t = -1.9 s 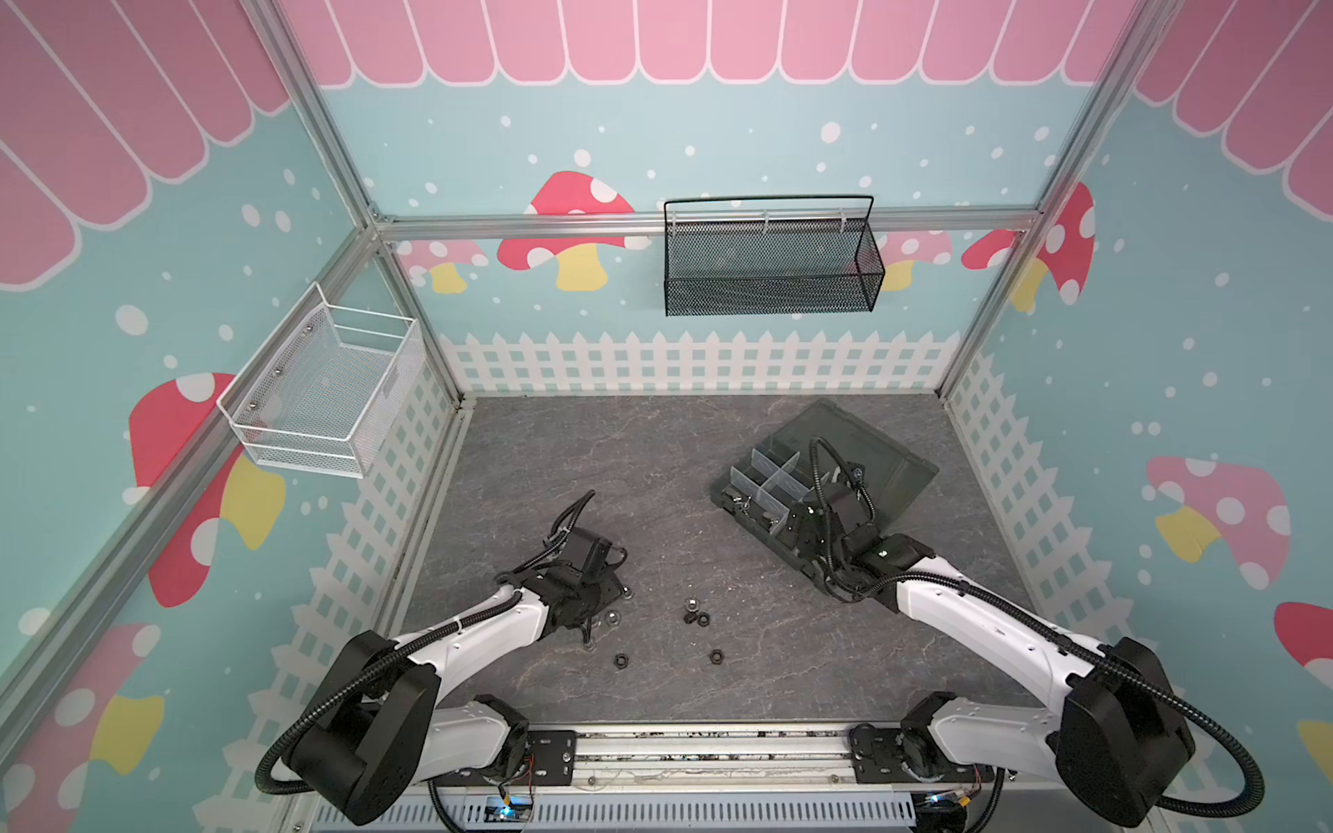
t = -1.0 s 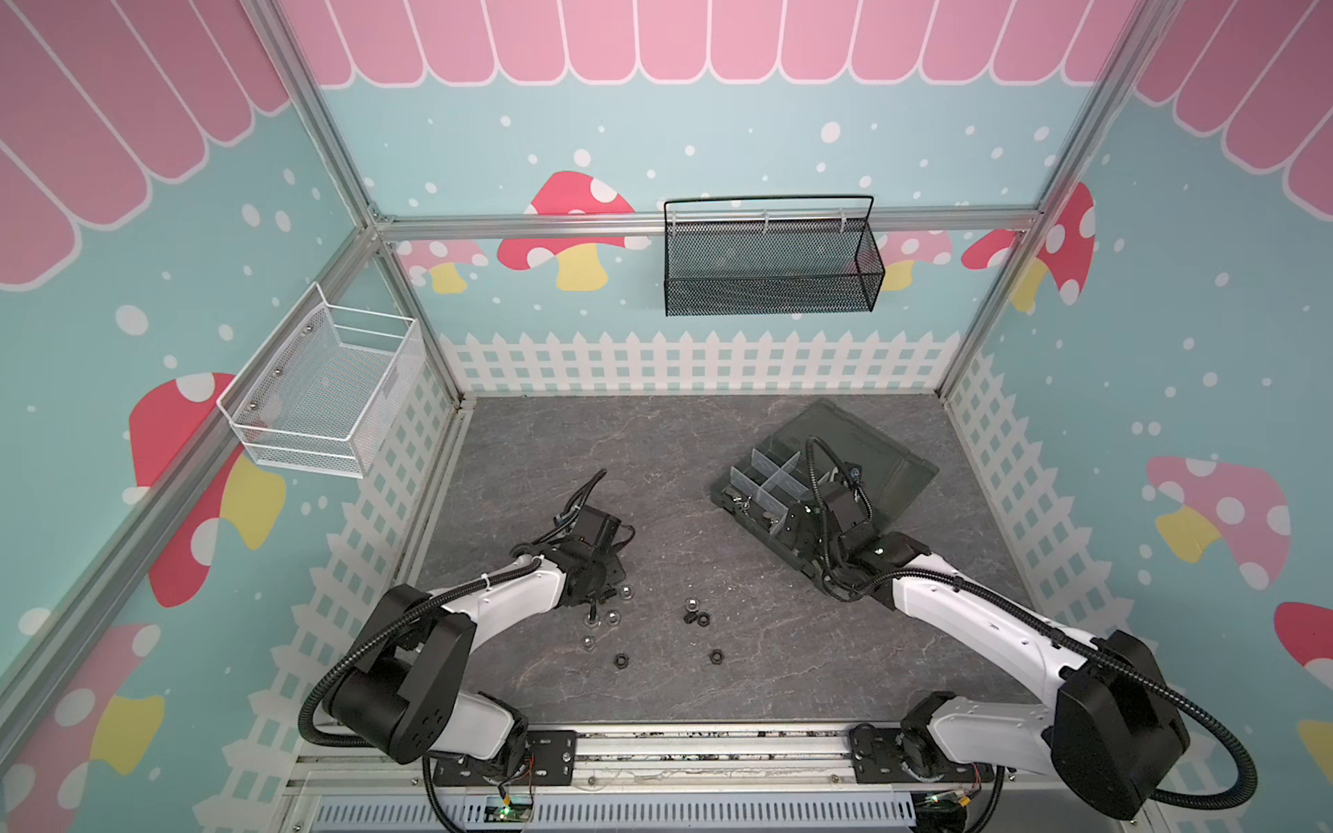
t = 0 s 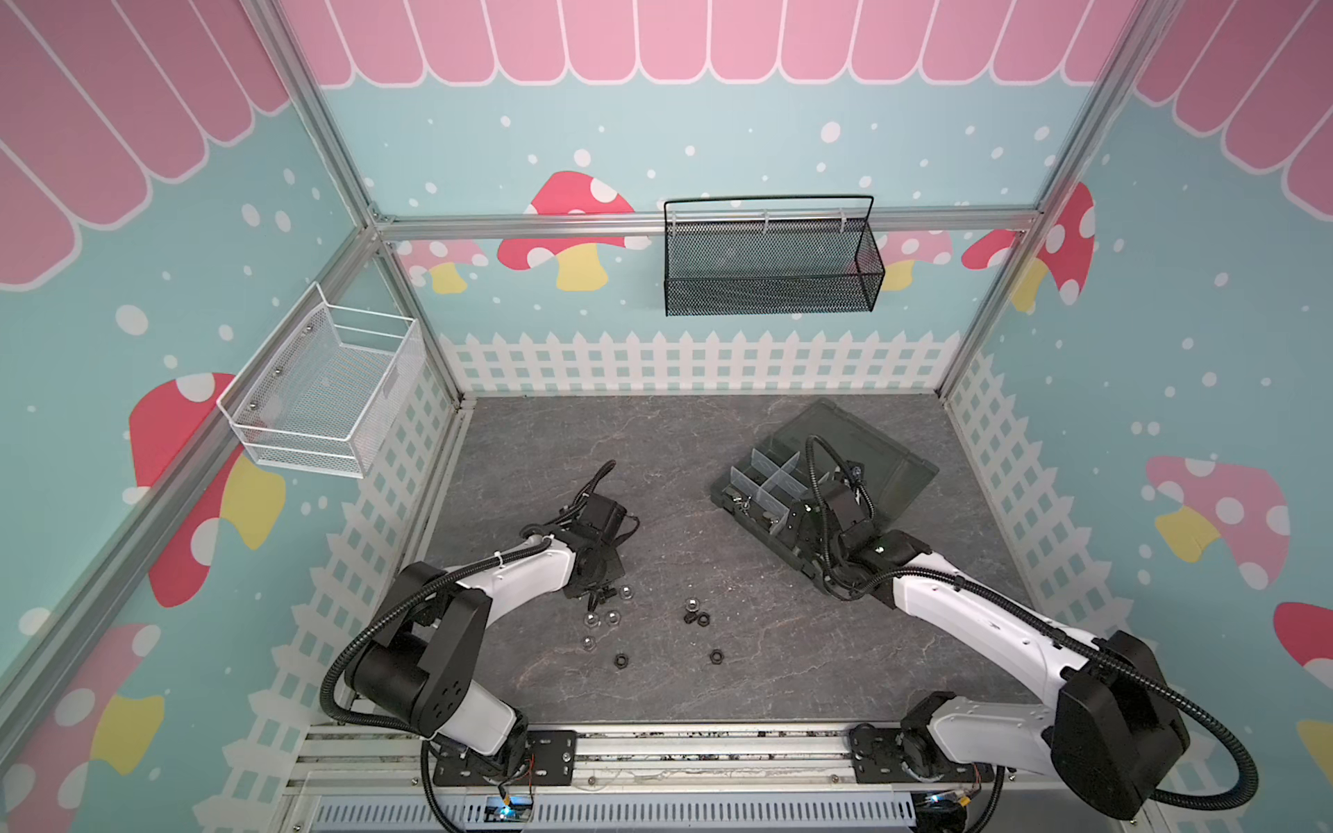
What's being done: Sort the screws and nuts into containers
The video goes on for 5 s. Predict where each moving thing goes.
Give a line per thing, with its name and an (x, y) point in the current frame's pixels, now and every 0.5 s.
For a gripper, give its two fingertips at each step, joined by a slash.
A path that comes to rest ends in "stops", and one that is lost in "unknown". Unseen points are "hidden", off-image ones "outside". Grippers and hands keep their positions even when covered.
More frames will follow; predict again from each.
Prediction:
black screw: (594, 602) (602, 577) (666, 521) (708, 491) hidden hidden hidden hidden hidden hidden hidden
robot's left gripper: (595, 576)/(602, 573) (609, 544)/(616, 541) (688, 482)/(694, 480) (741, 454)/(747, 452) (751, 453)/(761, 449) (744, 455)/(762, 448) (669, 500)/(707, 488) (604, 592)/(651, 568) (595, 611)/(638, 589) (581, 600)/(616, 586) (579, 598)/(614, 587)

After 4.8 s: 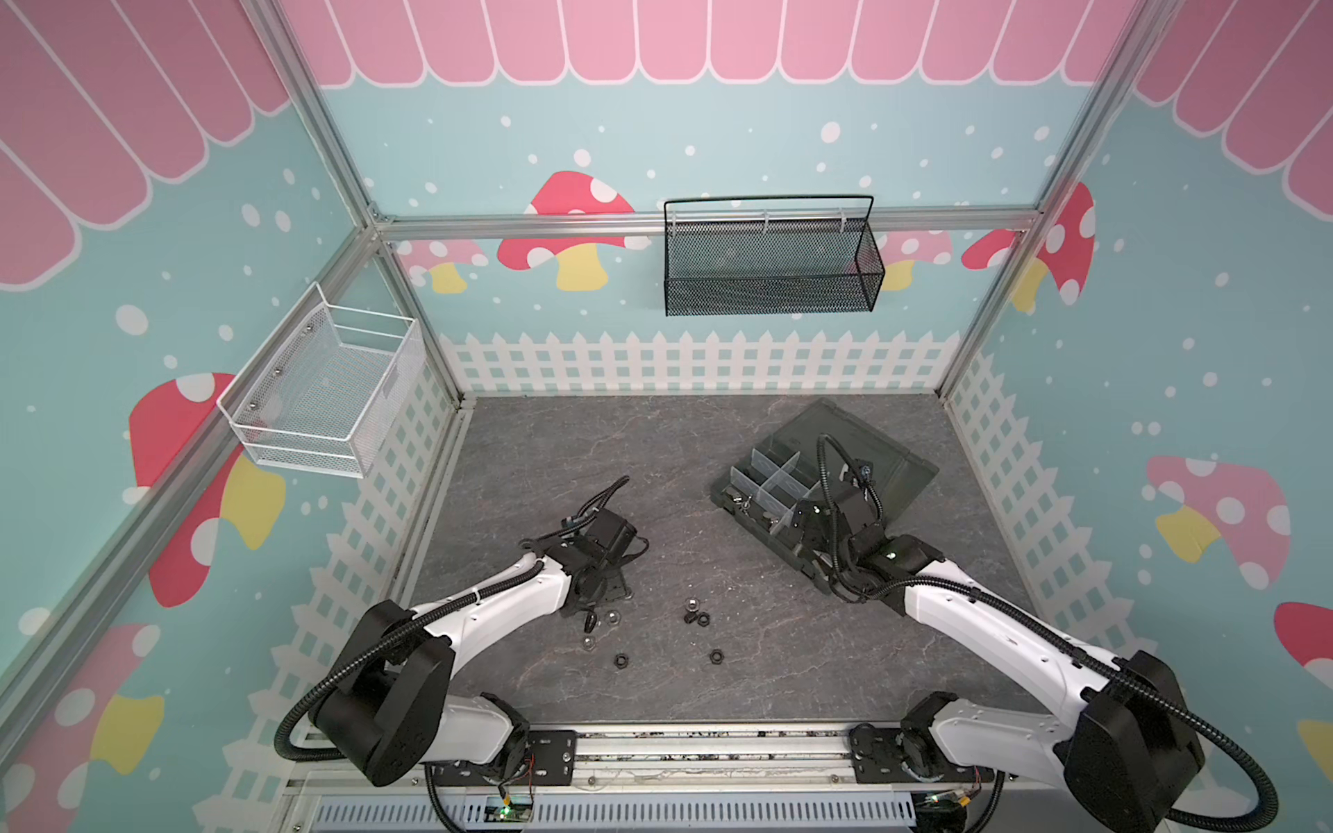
black screw: hidden hidden hidden hidden (612, 577) (646, 543) (700, 487) hidden hidden hidden hidden
robot's left gripper: (578, 596)/(613, 585) (580, 599)/(616, 589) (585, 601)/(618, 592) (595, 599)/(612, 594) (601, 583)/(617, 579) (658, 493)/(674, 490) (728, 449)/(743, 447) (750, 459)/(769, 456) (747, 457)/(773, 452) (696, 453)/(744, 443) (626, 504)/(675, 489)
robot's right gripper: (800, 508)/(852, 522) (800, 510)/(852, 525) (801, 512)/(852, 527) (801, 513)/(853, 528) (802, 512)/(854, 527) (804, 511)/(856, 526) (806, 510)/(858, 526) (806, 511)/(858, 527) (804, 512)/(856, 527) (775, 523)/(824, 529) (710, 563)/(748, 555)

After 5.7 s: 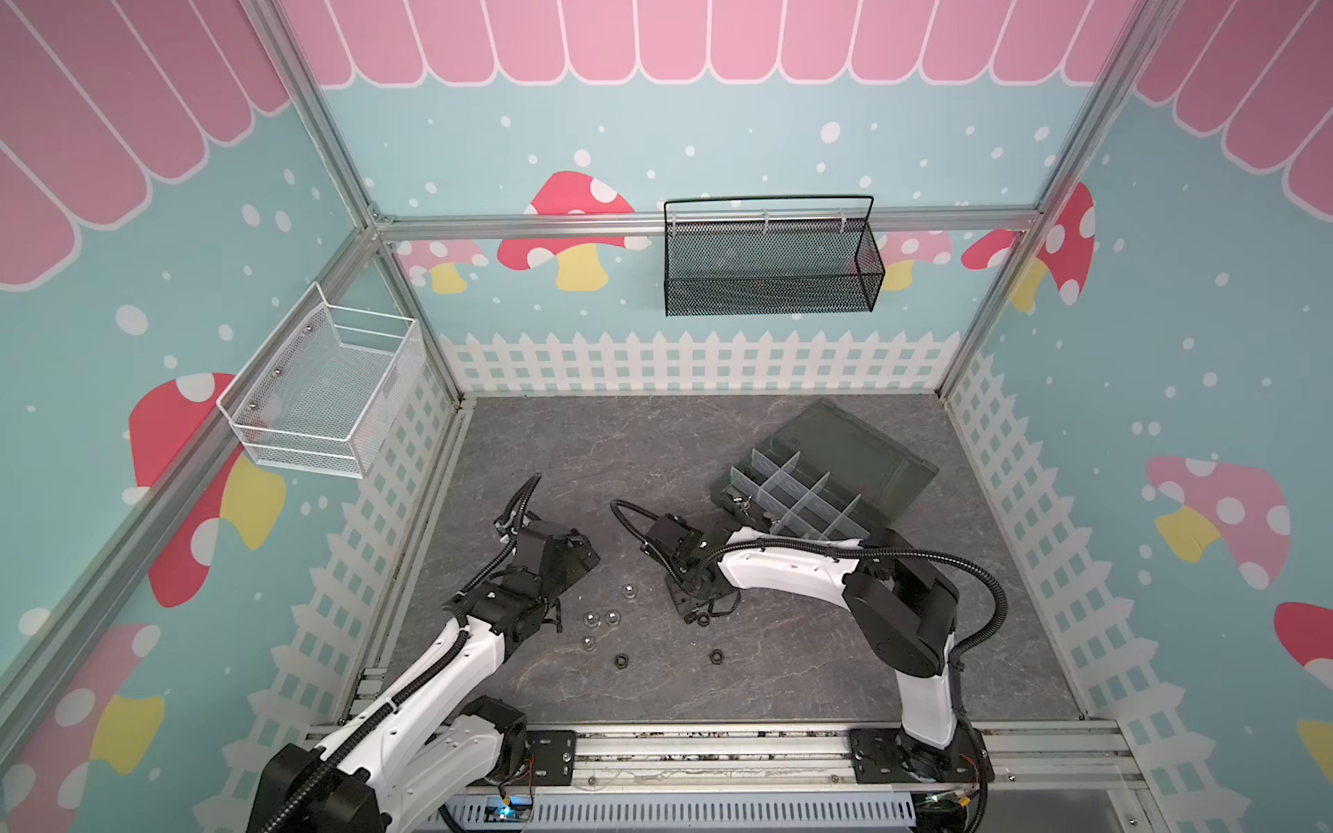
robot's left gripper: (543, 573)/(586, 541) (537, 575)/(578, 541) (539, 577)/(580, 543) (540, 579)/(581, 544) (542, 579)/(583, 544) (543, 580)/(584, 546) (544, 580)/(585, 546) (544, 580)/(585, 546) (541, 581)/(582, 546) (533, 590)/(574, 554) (528, 596)/(568, 559)
robot's right gripper: (682, 598)/(710, 585) (683, 608)/(704, 598) (684, 608)/(696, 603) (685, 600)/(697, 595) (726, 523)/(739, 522) (770, 484)/(783, 483) (779, 488)/(791, 488) (773, 487)/(795, 486) (718, 500)/(746, 493) (643, 578)/(667, 561) (616, 596)/(636, 579)

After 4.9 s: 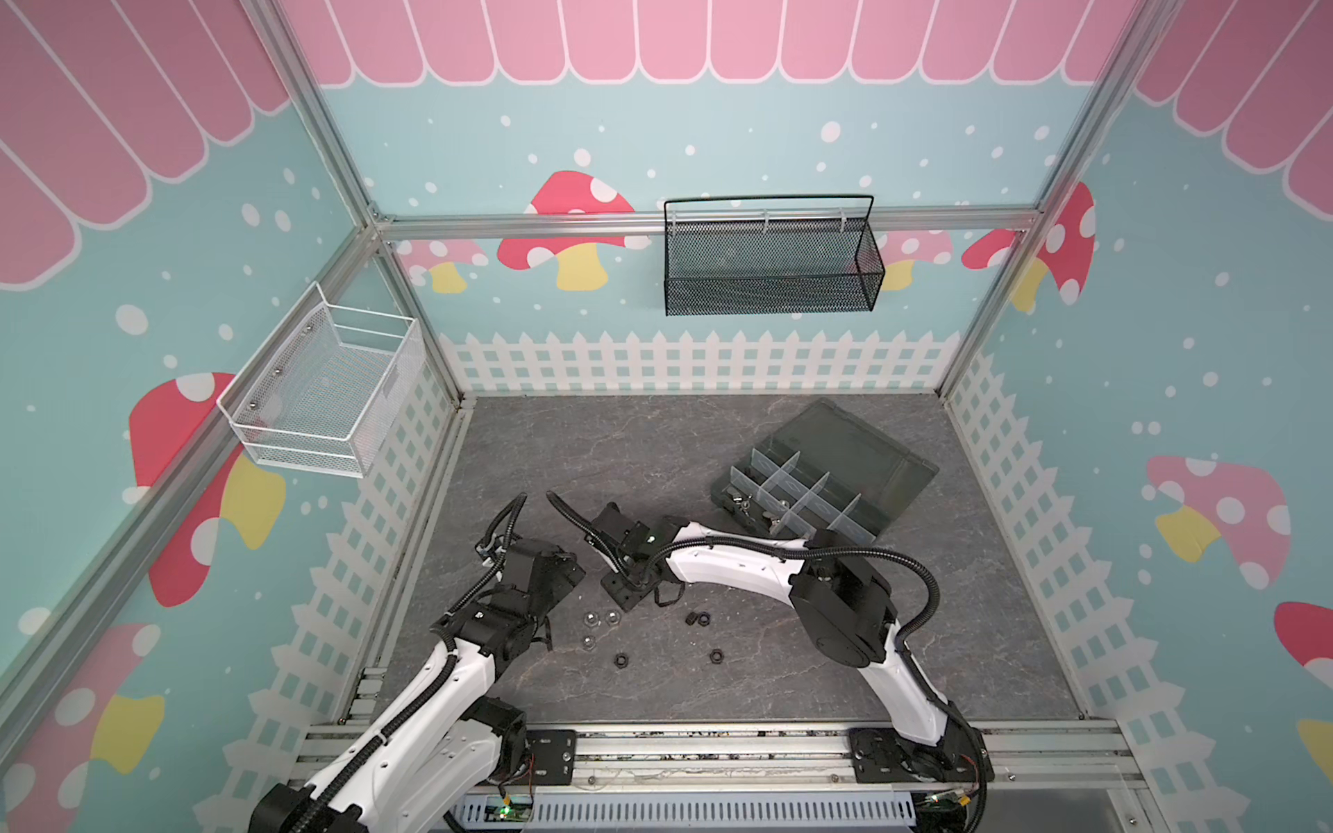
robot's left gripper: (528, 596)/(569, 558) (528, 597)/(568, 559) (528, 597)/(568, 559) (530, 600)/(570, 562) (534, 600)/(574, 563) (536, 600)/(576, 564) (537, 600)/(577, 564) (540, 603)/(581, 568) (544, 621)/(583, 595) (565, 620)/(599, 607) (573, 628)/(602, 618)
robot's right gripper: (616, 596)/(636, 577) (624, 596)/(637, 584) (628, 592)/(636, 585) (687, 532)/(697, 528) (772, 488)/(782, 487) (781, 491)/(791, 491) (777, 492)/(796, 492) (772, 480)/(800, 480) (788, 479)/(838, 481) (819, 481)/(873, 490) (824, 482)/(878, 493)

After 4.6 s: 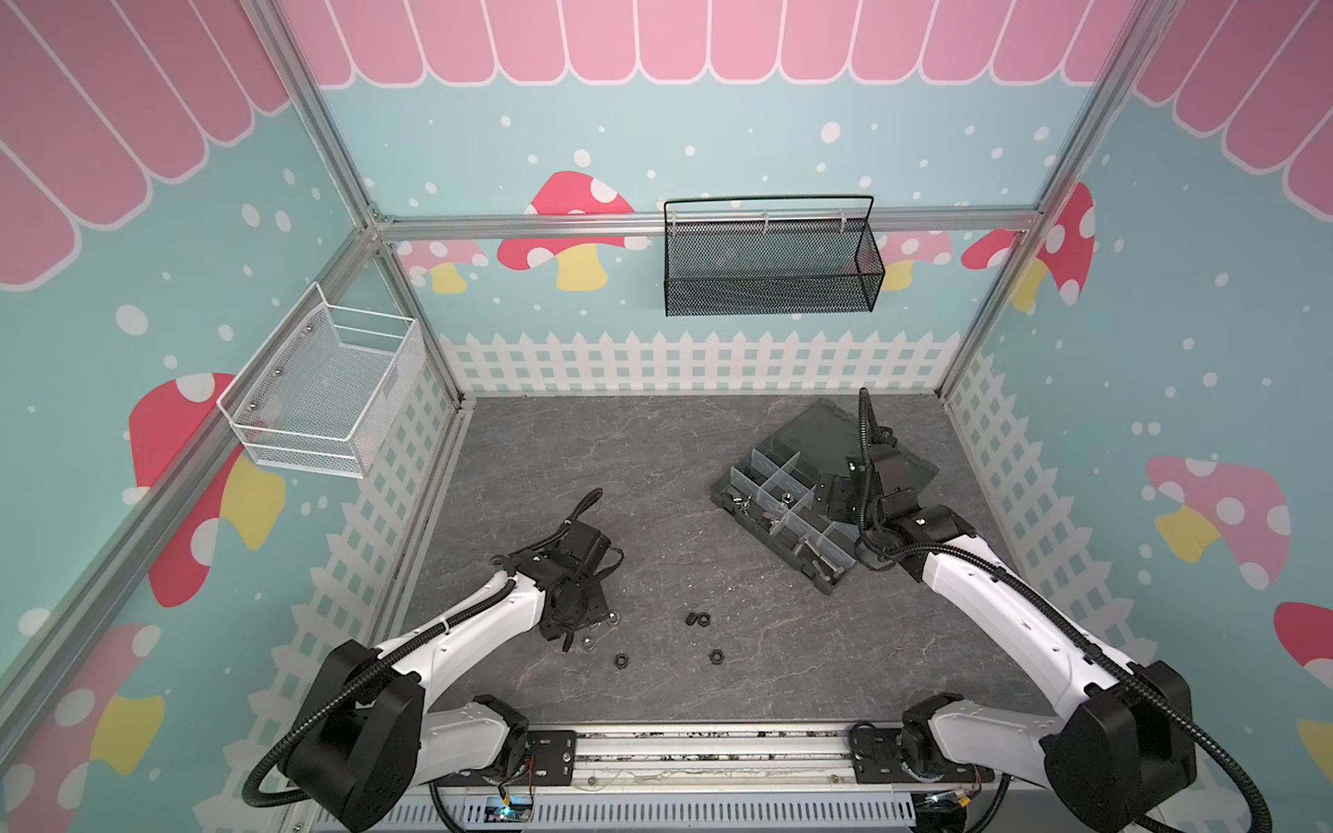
robot's left gripper: (567, 622)/(599, 610) (574, 629)/(601, 620) (575, 629)/(599, 621) (579, 624)/(595, 619) (581, 622)/(594, 618) (597, 583)/(610, 579) (680, 510)/(692, 507) (753, 472)/(763, 470) (772, 475)/(785, 473) (776, 484)/(793, 483) (750, 475)/(790, 472)

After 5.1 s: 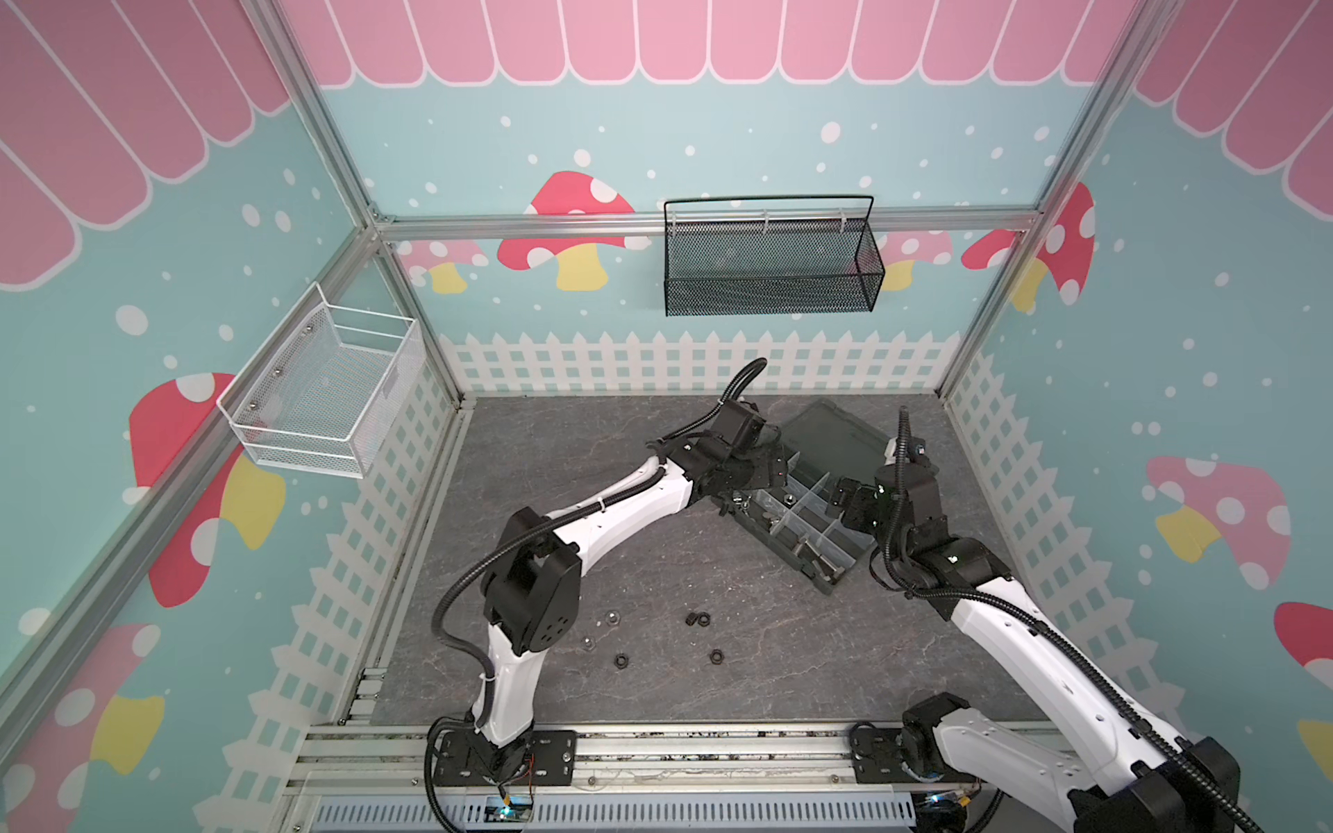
robot's left gripper: (736, 472)/(785, 467) (635, 518)/(685, 503) (523, 572)/(566, 535) (485, 598)/(525, 554) (485, 605)/(524, 559) (484, 605)/(524, 560) (486, 606)/(526, 561) (487, 610)/(527, 565) (488, 611)/(529, 567) stops
robot's right gripper: (835, 481)/(889, 496) (801, 492)/(850, 499) (682, 528)/(722, 514) (606, 590)/(632, 564) (601, 617)/(620, 591) (605, 626)/(617, 607) (607, 620)/(613, 611) (622, 607)/(628, 598) (695, 526)/(704, 521) (774, 493)/(784, 492) (784, 494)/(793, 494)

